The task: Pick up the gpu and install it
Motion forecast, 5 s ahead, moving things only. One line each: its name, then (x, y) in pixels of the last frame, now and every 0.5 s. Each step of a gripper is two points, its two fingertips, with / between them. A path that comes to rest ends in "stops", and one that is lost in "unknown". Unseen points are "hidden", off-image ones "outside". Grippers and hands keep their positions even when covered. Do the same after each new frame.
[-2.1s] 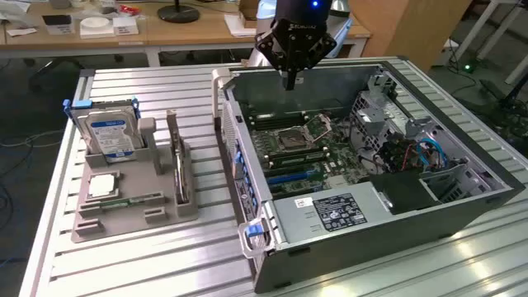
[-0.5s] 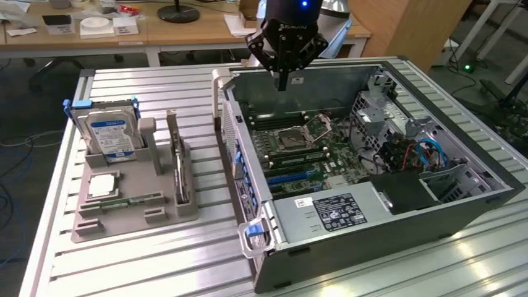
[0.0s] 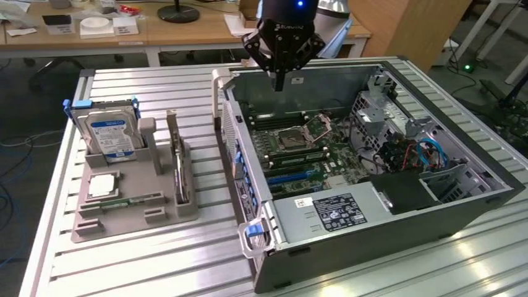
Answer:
gripper: (277, 88)/(276, 88) (272, 89)/(271, 89) (265, 90)/(265, 90) (258, 91)/(258, 91) (252, 91)/(252, 91) (245, 92)/(245, 92) (239, 93)/(239, 93) (232, 94)/(232, 94) (226, 95)/(226, 95) (220, 96)/(219, 96) (213, 96)/(213, 97)

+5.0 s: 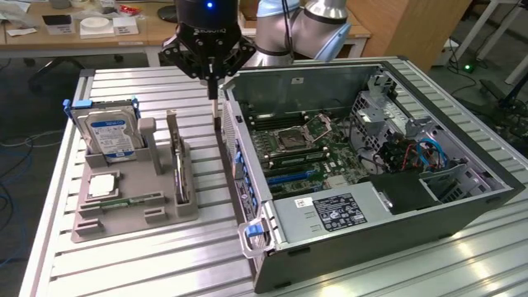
gripper: (213, 96)/(213, 97) (206, 97)/(206, 97) (199, 98)/(199, 98) (192, 99)/(192, 99) (185, 100)/(185, 100) (179, 101)/(178, 101) (178, 101)/(178, 101) (172, 102)/(172, 102) (164, 103)/(164, 103) stops

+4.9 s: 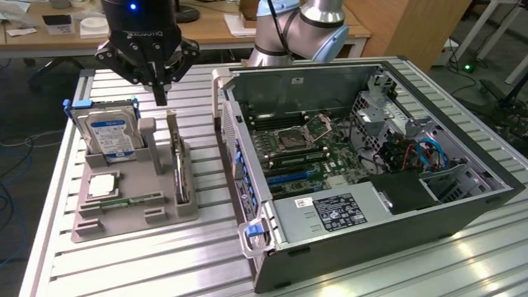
gripper: (162, 103)/(162, 103) (162, 103)/(162, 103) (167, 103)/(157, 103) (173, 102)/(151, 103) (178, 101)/(144, 103) (180, 104)/(143, 107) (181, 108)/(144, 112) (181, 113)/(145, 117) (182, 117)/(147, 121) (183, 121)/(148, 126) (183, 125)/(148, 129)

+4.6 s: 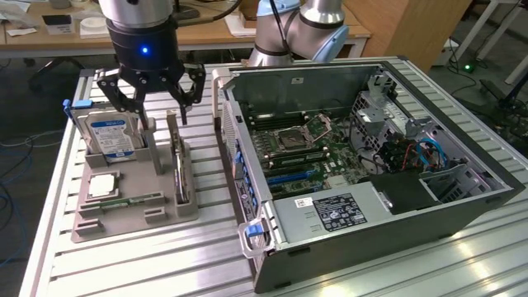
gripper: (183, 122)/(148, 126) (183, 126)/(149, 130) (184, 129)/(150, 134) (184, 132)/(150, 137) (185, 136)/(151, 140) (185, 137)/(152, 142) (186, 138)/(153, 143) (186, 141)/(154, 145) (187, 143)/(155, 147) (188, 147)/(156, 152) (189, 151)/(157, 156)

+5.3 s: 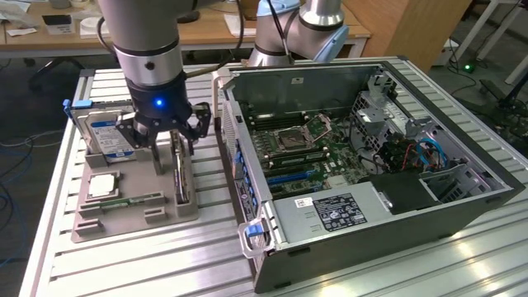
gripper: (190, 153)/(159, 158) (191, 156)/(160, 161) (191, 159)/(161, 164) (192, 162)/(162, 167) (192, 165)/(163, 170) (192, 168)/(163, 173) (193, 171)/(164, 176) (193, 174)/(165, 179) (193, 175)/(165, 179) (190, 176)/(169, 179) (188, 176)/(170, 179)

